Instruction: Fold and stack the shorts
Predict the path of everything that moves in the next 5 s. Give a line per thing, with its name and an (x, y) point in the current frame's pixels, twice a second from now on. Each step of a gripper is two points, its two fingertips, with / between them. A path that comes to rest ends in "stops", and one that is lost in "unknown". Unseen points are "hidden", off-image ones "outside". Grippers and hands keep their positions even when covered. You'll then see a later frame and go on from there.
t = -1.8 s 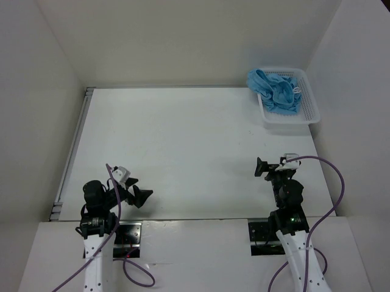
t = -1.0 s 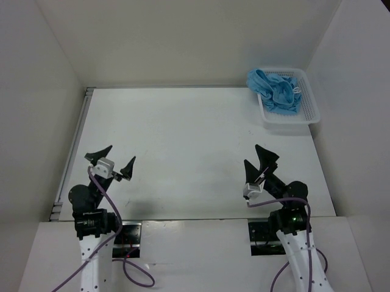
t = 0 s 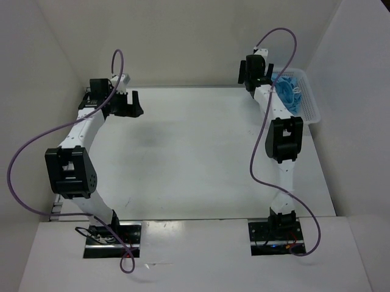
light blue shorts: (278, 91) (278, 91) (278, 91) (279, 90) (280, 86) (247, 70) (182, 120) (169, 147) (166, 154) stops
robot's left gripper: (126, 110)/(143, 112) (127, 116)/(143, 117) (127, 116)/(144, 117) (127, 113)/(144, 115) (127, 108)/(144, 111) (124, 105)/(142, 110) (106, 107)/(127, 111) (119, 144)/(138, 146) (120, 161)/(137, 162) (126, 165)/(128, 165) (126, 164)/(126, 164)
robot's right gripper: (245, 78)/(263, 81) (245, 73)/(261, 77) (260, 77)/(261, 78) (263, 72)/(263, 72) (285, 40)/(285, 40) outside (207, 25)/(207, 25) (217, 117)/(234, 113) (195, 102)/(207, 100) (182, 108)/(194, 106) (187, 111)/(188, 111)

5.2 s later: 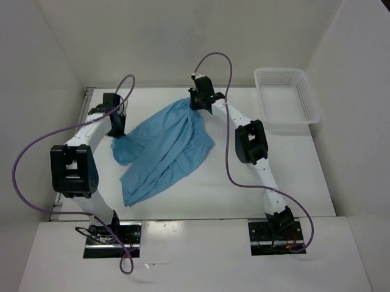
light blue shorts: (164, 150) (158, 89) (167, 124) (168, 116) (184, 125) (184, 125) (184, 125) (184, 125) (183, 123) (176, 102) (184, 101)
robot's left gripper: (118, 137)/(118, 137) (95, 78)/(95, 78) (101, 104)/(101, 104) (106, 81)/(106, 81) (124, 98)/(143, 101) (136, 149)/(151, 152) (142, 151)/(157, 153) (153, 149)/(153, 149) (146, 143)/(146, 143) (115, 87)/(115, 87) (78, 69)/(78, 69)
robot's right gripper: (192, 106)/(192, 106) (209, 39)/(210, 39) (211, 89)/(212, 89) (211, 86)/(211, 86) (206, 88)/(222, 87) (223, 119)/(231, 117) (216, 131)/(226, 126) (215, 133)/(224, 130) (219, 138)/(219, 138) (224, 85)/(224, 85) (245, 66)/(245, 66)

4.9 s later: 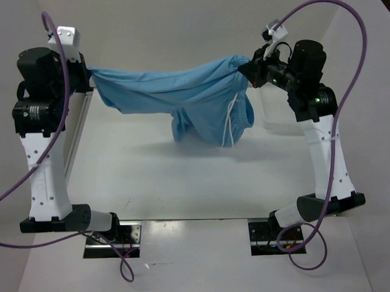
light blue shorts: (190, 97) (172, 115) (184, 138) (187, 138) (189, 135) (190, 134) (190, 134) (190, 134) (192, 135) (190, 142) (187, 143)
robot's left gripper: (89, 71)/(89, 71) (46, 53)/(46, 53) (118, 91)/(118, 91) (134, 100)/(134, 100) (136, 83)/(151, 85) (136, 97)/(142, 97) (143, 110)/(155, 111) (140, 115)/(151, 116) (150, 123)/(150, 123) (128, 137)/(139, 137) (141, 130)/(155, 134)
robot's right gripper: (240, 67)/(240, 67) (239, 86)/(239, 86) (226, 111)/(226, 111) (230, 110)/(230, 110) (228, 92)/(242, 96) (231, 99)/(240, 100) (230, 132)/(240, 132) (230, 144)/(240, 143) (237, 143)/(237, 143) (236, 147)/(239, 146) (236, 157)/(242, 154)

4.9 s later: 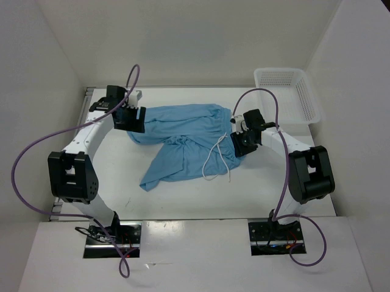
light blue shorts: (187, 143) (186, 143) (186, 143) (186, 143) (185, 140) (183, 139) (182, 139) (182, 139) (183, 139) (183, 140) (183, 154)
robot's left gripper: (131, 129)/(146, 132) (168, 156)/(180, 165) (174, 160)/(184, 169) (179, 167)/(179, 167) (157, 144)/(157, 144) (131, 132)/(132, 132) (118, 129)/(127, 128) (135, 167)/(141, 166) (140, 171)/(144, 170) (139, 168)/(139, 168) (127, 183)/(127, 183)
robot's right gripper: (236, 156)/(241, 153) (236, 158)/(242, 156) (237, 158)/(242, 156) (239, 157)/(240, 157) (239, 158)/(239, 158) (239, 158)/(239, 158) (239, 158)/(241, 157) (240, 158)/(241, 157) (240, 158)/(242, 157) (242, 157)/(242, 157) (241, 179)/(241, 179)

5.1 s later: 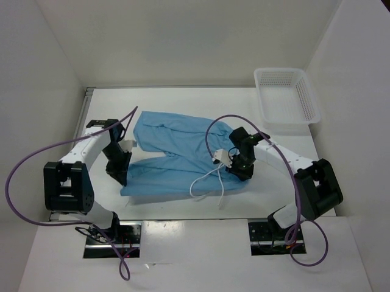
robot's left gripper: (125, 185)/(125, 185) (112, 179)/(123, 180) (127, 163)/(138, 164) (135, 159)/(135, 159) (127, 149)/(138, 150) (135, 105)/(148, 106) (145, 120)/(156, 122) (140, 126)/(151, 128) (142, 122)/(151, 124) (147, 122)/(147, 122) (146, 123)/(146, 123)
robot's right gripper: (243, 180)/(243, 180) (243, 179)/(246, 164) (222, 141)/(224, 139) (223, 141)/(224, 140) (220, 133)/(221, 132) (218, 114)/(221, 112) (229, 117)/(232, 115) (233, 122)/(235, 121) (233, 122)/(235, 121) (232, 126)/(238, 122) (234, 126)/(241, 121)

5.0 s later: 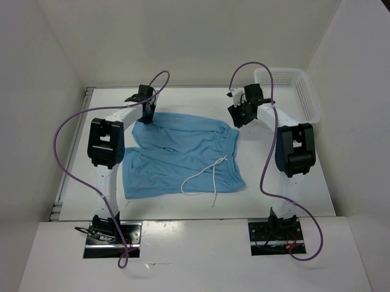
light blue shorts: (180, 156) (180, 156) (180, 152) (181, 149) (182, 161) (182, 165) (182, 169) (182, 170) (181, 168) (180, 162) (175, 142)
robot's left gripper: (146, 123)/(146, 123) (145, 121)/(145, 121) (138, 102)/(138, 102) (125, 107)/(125, 107) (123, 162)/(123, 162) (122, 166)/(122, 166) (121, 188)/(129, 193) (114, 153)/(126, 154) (128, 158)/(135, 158) (134, 144)/(134, 144) (128, 120)/(143, 120)
robot's right gripper: (234, 126)/(241, 121) (233, 135)/(237, 132) (237, 124)/(237, 124) (239, 113)/(239, 113) (236, 150)/(236, 150) (242, 149)/(242, 149) (245, 173)/(243, 152) (219, 138)/(225, 125) (223, 163)/(223, 163) (223, 165)/(223, 165) (209, 137)/(211, 134)

